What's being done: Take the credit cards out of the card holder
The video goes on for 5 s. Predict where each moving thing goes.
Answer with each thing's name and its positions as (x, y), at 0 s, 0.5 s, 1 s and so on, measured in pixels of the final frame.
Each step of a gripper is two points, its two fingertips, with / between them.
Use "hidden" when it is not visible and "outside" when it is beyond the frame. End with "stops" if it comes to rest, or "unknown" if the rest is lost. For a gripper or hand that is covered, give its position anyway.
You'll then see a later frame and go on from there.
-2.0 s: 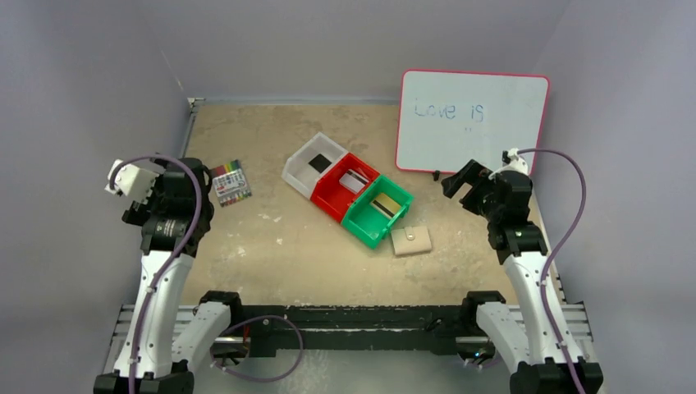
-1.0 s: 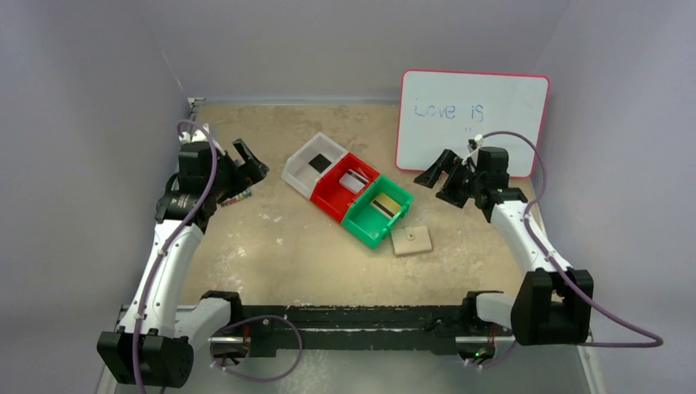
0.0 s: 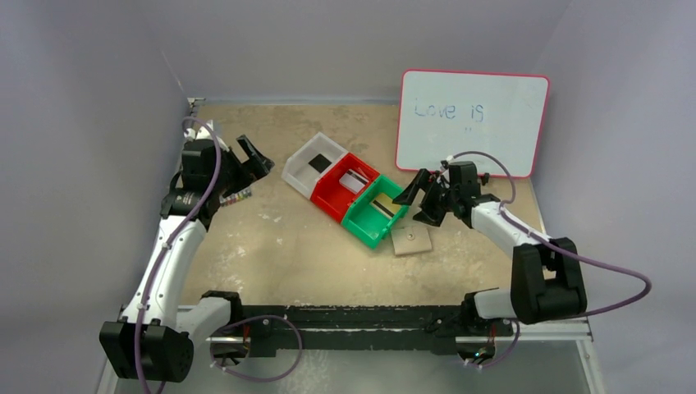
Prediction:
white, red and green joined bins: (347, 189) (347, 189) (347, 189) (347, 189) (345, 189) (337, 186) (333, 183) stops
beige card holder: (411, 241) (411, 241) (411, 241) (411, 241) (411, 241) (411, 241) (411, 241) (411, 241) (403, 244) (391, 250) (367, 260)
robot's left gripper: (246, 178)/(270, 162) (244, 181)/(269, 166) (249, 156)/(275, 142) (278, 150)/(300, 138) (296, 160)/(315, 150) (277, 179)/(299, 170) (255, 182)/(279, 172) (239, 174)/(265, 159) (276, 216)/(301, 203) (287, 235)/(307, 224) (282, 241)/(302, 228)
robot's right gripper: (395, 201)/(413, 216) (393, 183)/(412, 198) (392, 172)/(413, 184) (401, 188)/(423, 202) (390, 191)/(406, 207) (383, 167)/(402, 179) (372, 151)/(393, 161) (401, 151)/(429, 158) (410, 218)/(435, 226) (382, 249)/(398, 251) (365, 243)/(388, 242)

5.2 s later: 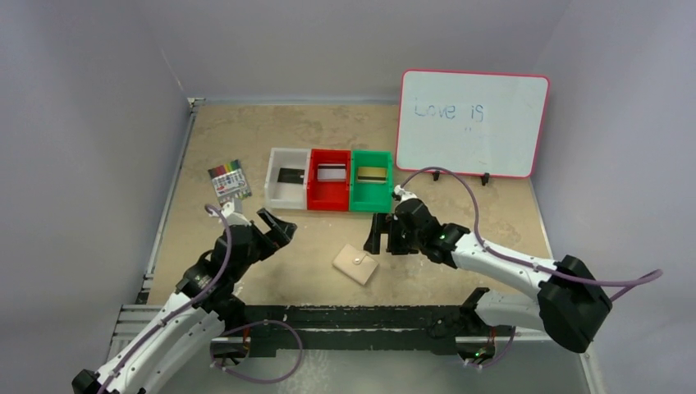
beige card holder: (356, 264) (350, 267) (347, 270) stops
robot's left gripper: (273, 240)/(293, 225) (295, 264)/(312, 250) (316, 271)/(330, 264) (320, 267)/(328, 262) (322, 264)/(331, 260) (323, 263)/(329, 261) stops
robot's right gripper: (365, 247)/(390, 246) (353, 259)/(369, 256) (345, 269)/(363, 265) (341, 269)/(359, 265) (340, 269)/(356, 265) (342, 267)/(354, 265) (343, 267)/(354, 265) (353, 263)/(362, 262) (345, 258)/(358, 258) (339, 265)/(356, 262) (346, 261)/(354, 259)

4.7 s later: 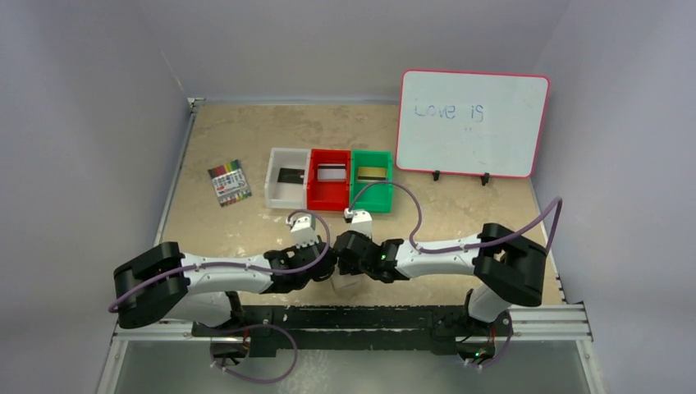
beige card holder: (344, 271) (344, 271) (345, 269) (345, 269) (343, 270) (343, 270) (344, 270) (344, 270) (364, 254) (335, 264) (333, 266)
robot's left gripper: (327, 260)/(329, 259) (327, 260)/(328, 260) (327, 260)/(328, 260) (327, 259)/(329, 259) (326, 259)/(328, 259) (325, 260)/(328, 259) (325, 259)/(327, 259) (325, 260)/(327, 259) (306, 255)/(323, 250) (292, 254)/(309, 247) (299, 255)/(316, 250)
robot's right gripper: (341, 262)/(354, 260) (346, 260)/(354, 259) (359, 259)/(363, 259) (359, 259)/(369, 259) (351, 254)/(368, 252) (346, 261)/(362, 257) (361, 256)/(368, 256) (365, 256)/(365, 256) (356, 245)/(356, 245) (340, 242)/(340, 242) (378, 261)/(378, 261)

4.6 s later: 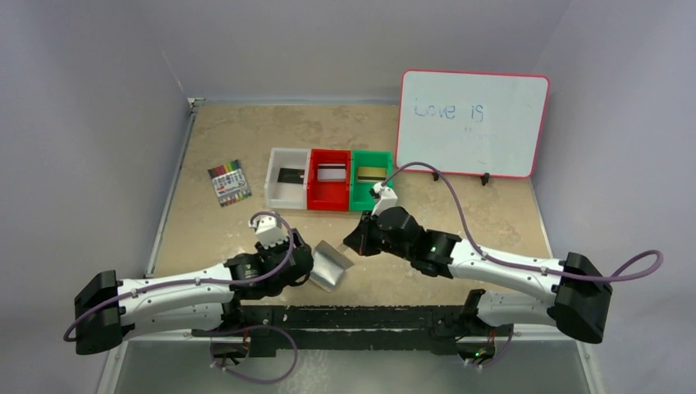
beige card holder: (328, 266) (334, 266) (340, 267) (344, 268) stops
robot's left gripper: (292, 253)/(308, 246) (307, 256)/(324, 252) (328, 257)/(345, 256) (342, 263)/(353, 263) (338, 259)/(348, 259) (323, 258)/(337, 257) (328, 265)/(342, 264) (326, 265)/(343, 266) (341, 268)/(358, 268) (362, 268)/(379, 269) (373, 270)/(390, 272)
robot's right gripper: (346, 239)/(346, 239) (381, 262)/(381, 262) (376, 259)/(381, 260) (364, 246)/(366, 246) (360, 257)/(361, 257) (364, 261)/(366, 262) (363, 261)/(366, 262) (363, 261)/(365, 262) (363, 261)/(366, 261) (372, 252)/(378, 253) (388, 248)/(396, 252)

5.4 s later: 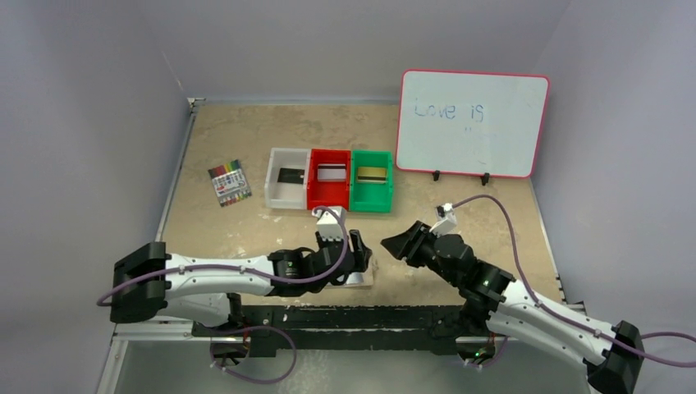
robot's left gripper: (352, 249)/(369, 249) (314, 253)/(335, 248) (308, 256)/(329, 252) (317, 262)/(331, 258) (324, 263)/(331, 261) (329, 259)/(330, 259) (327, 260)/(327, 260) (327, 260)/(343, 258) (332, 263)/(342, 264) (338, 261)/(342, 262) (339, 261)/(344, 262)
robot's right gripper: (382, 242)/(391, 245) (352, 253)/(357, 253) (343, 258)/(348, 258) (342, 267)/(345, 268) (344, 268)/(346, 268) (345, 268)/(346, 269) (348, 265)/(348, 265) (349, 266)/(349, 266) (352, 266)/(352, 266) (354, 264)/(354, 264) (359, 265)/(359, 265)

